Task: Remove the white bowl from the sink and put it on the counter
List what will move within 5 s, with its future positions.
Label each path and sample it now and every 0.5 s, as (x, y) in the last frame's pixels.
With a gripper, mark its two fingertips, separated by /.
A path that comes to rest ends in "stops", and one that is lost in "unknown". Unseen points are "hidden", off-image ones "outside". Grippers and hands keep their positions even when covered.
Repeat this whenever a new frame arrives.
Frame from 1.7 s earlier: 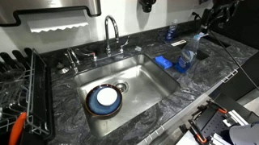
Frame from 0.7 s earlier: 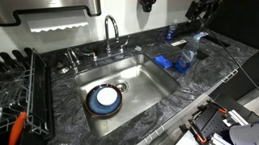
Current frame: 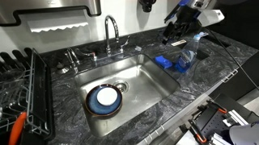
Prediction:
black robot gripper: (164, 44)/(178, 39) (155, 55)/(168, 50) (145, 65)/(157, 60) (133, 69)/(146, 63) (122, 73)/(137, 66) (113, 76)/(129, 69) (112, 79)/(128, 72) (111, 87)/(125, 80) (110, 92)/(124, 85) (109, 94)/(123, 88) (109, 95)/(120, 90)

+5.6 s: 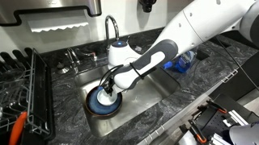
white bowl: (107, 97) (105, 95) (107, 93) (109, 90) (100, 86) (92, 91) (84, 95) (76, 99) (71, 101) (69, 102) (69, 102)
black robot gripper: (111, 96)/(117, 93) (112, 94)/(114, 92) (115, 91)/(116, 90) (116, 88)/(118, 86) (109, 84)/(110, 83) (101, 88)/(103, 86) (94, 91)/(95, 90) (86, 95)/(89, 93) (80, 97)/(84, 93) (75, 96)/(83, 91) (71, 94)/(85, 87)

